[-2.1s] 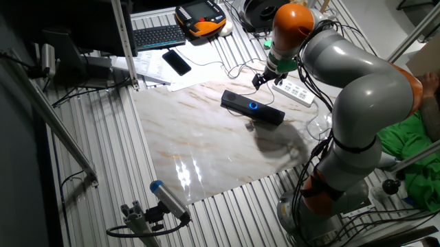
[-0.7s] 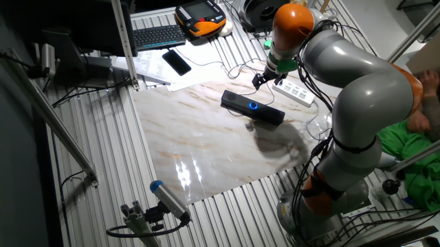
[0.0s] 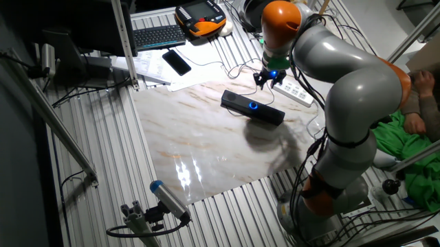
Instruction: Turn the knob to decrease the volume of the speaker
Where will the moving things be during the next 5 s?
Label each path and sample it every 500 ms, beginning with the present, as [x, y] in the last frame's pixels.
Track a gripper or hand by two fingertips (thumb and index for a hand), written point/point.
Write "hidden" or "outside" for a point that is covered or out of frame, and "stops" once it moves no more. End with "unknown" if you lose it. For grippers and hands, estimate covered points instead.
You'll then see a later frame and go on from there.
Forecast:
human hand on the left: [406, 128]/[410, 134] [404, 128]/[408, 134] [404, 130]/[408, 137] [366, 129]/[367, 133] [285, 126]/[283, 121] [266, 125]/[274, 120] [257, 130]/[266, 126] [258, 134]/[270, 125] [263, 132]/[274, 122] [271, 129]/[278, 119] [274, 127]/[283, 117]
human hand on the right: [415, 79]/[421, 72] [413, 79]/[419, 71] [406, 79]/[411, 71] [404, 79]/[408, 71] outside outside outside outside outside outside outside
gripper: [262, 89]/[271, 87] [265, 89]/[267, 89] [263, 89]/[264, 89] [260, 91]/[262, 91] [256, 92]/[260, 95] [254, 94]/[259, 98] [253, 95]/[257, 99] [247, 98]/[252, 102] [243, 100]/[250, 107] [243, 101]/[250, 108] [246, 102]/[253, 109]

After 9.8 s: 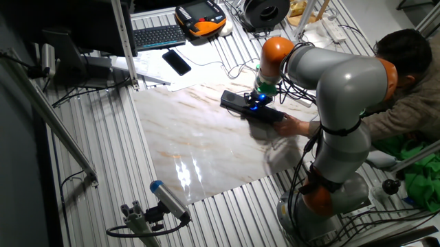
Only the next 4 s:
gripper: [249, 107]/[255, 108] [250, 107]/[255, 107] [250, 108]/[255, 107] [250, 108]/[255, 107] [250, 108]/[255, 106] [250, 108]/[255, 106] [252, 104]/[254, 103] [252, 99]/[252, 99] [251, 93]/[251, 93]

